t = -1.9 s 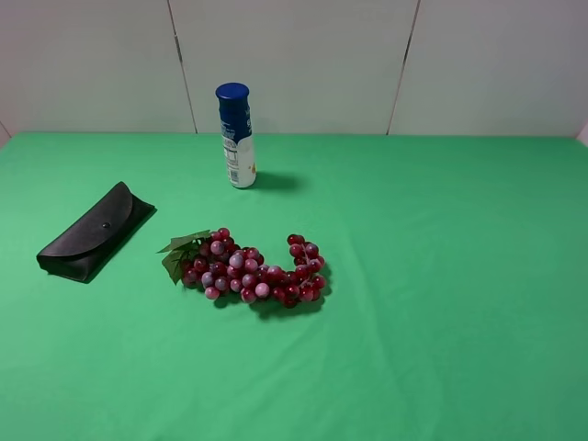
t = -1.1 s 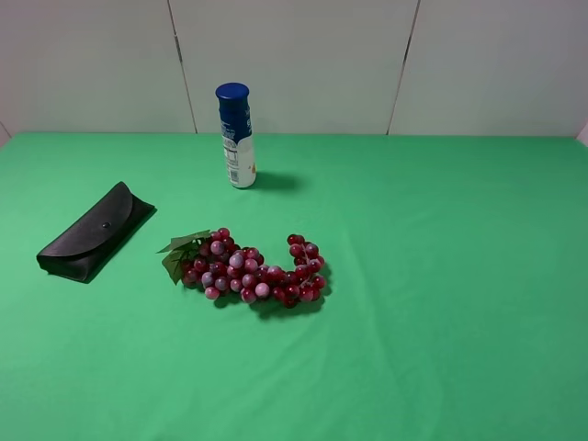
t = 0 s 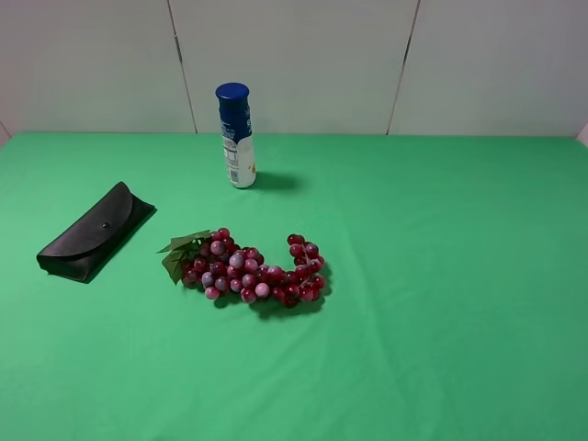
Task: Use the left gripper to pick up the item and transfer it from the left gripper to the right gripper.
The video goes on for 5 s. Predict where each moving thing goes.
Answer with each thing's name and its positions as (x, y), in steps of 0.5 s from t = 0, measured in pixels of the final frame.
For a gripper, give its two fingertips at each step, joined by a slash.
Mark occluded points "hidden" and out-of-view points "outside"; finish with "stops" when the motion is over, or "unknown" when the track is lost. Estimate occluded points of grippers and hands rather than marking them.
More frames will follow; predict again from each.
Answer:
left gripper: outside outside outside outside (19, 232)/(0, 211) (68, 249)/(3, 225) (97, 263)/(38, 238) (107, 273)/(53, 246) (104, 271)/(58, 248) (96, 266)/(69, 249) (91, 262)/(64, 245)

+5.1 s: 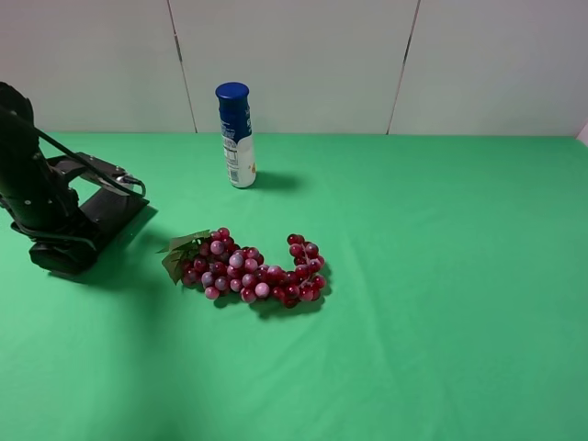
black leather glasses case: (89, 226) (72, 198) (84, 194) (120, 201) (175, 176) (234, 162) (263, 163) (286, 170) (316, 186) (343, 191) (368, 189)
left gripper: (90, 261)/(62, 244) (69, 238)/(40, 221) (67, 237)/(42, 217) (90, 245)/(73, 220) (136, 222)/(123, 195) (192, 207)/(181, 180) (219, 209)/(211, 181) (237, 218)/(231, 188) (265, 231)/(261, 201) (289, 237)/(286, 207) (309, 239)/(307, 208)
right gripper: outside outside outside outside outside (531, 220)/(544, 222) (441, 197)/(455, 200) (378, 181)/(391, 184) (361, 169)/(369, 176) (364, 167)/(369, 175) (371, 170)/(374, 176)

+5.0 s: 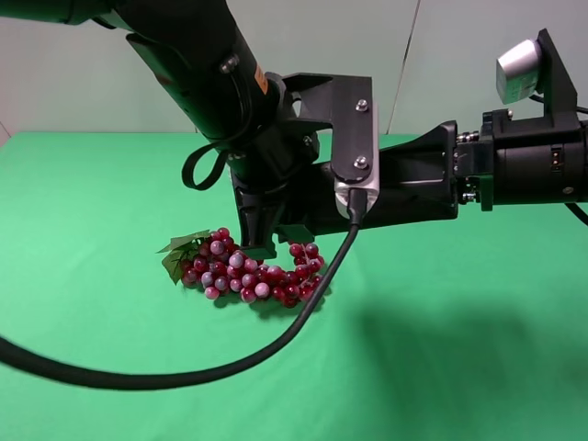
black leather glasses case: (370, 188) (375, 181) (377, 182) (378, 186) (378, 186) (378, 186) (378, 186) (378, 187) (379, 191) (381, 195) (382, 196)
left gripper: (311, 239)/(309, 209) (316, 233)/(313, 202) (320, 236)/(317, 184) (319, 242)/(317, 157) (312, 240)/(305, 145) (277, 224)/(259, 123) (182, 252)/(149, 147) (89, 306)/(44, 199) outside outside outside
right gripper: (372, 170)/(375, 176) (381, 175)/(381, 174) (384, 179)/(384, 175) (385, 185)/(385, 179) (385, 185)/(385, 179) (385, 185)/(385, 179) (385, 185)/(385, 179) (385, 186)/(385, 180) (386, 190)/(386, 185) (388, 194)/(388, 188) (388, 195)/(388, 190)

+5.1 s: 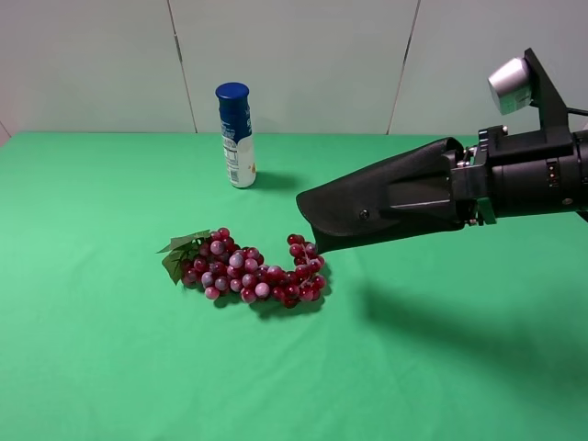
black leather glasses case: (382, 197) (382, 197) (382, 197) (383, 198) (386, 197) (399, 172) (413, 159) (414, 180) (418, 185) (428, 180) (434, 185)
right gripper: (388, 196)/(388, 190) (387, 195)/(388, 189) (386, 196)/(388, 191) (387, 197)/(389, 192) (384, 195)/(390, 191) (392, 166)/(399, 165) (402, 149)/(412, 152) (402, 171)/(413, 173) (407, 176)/(419, 181) (418, 169)/(431, 176) (420, 166)/(445, 182)

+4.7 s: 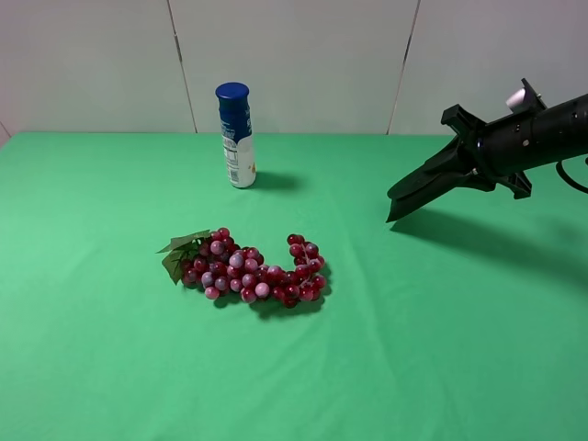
black leather glasses case: (432, 179) (436, 189) (441, 196) (453, 191) (451, 183) (445, 180) (466, 207) (480, 225) stops
right gripper: (424, 168)/(436, 176) (417, 164)/(452, 186) (413, 159)/(464, 190) (417, 147)/(473, 174) (425, 119)/(483, 144) (429, 98)/(480, 127) (448, 62)/(502, 96) (481, 37)/(531, 74) (537, 32)/(572, 70) outside outside

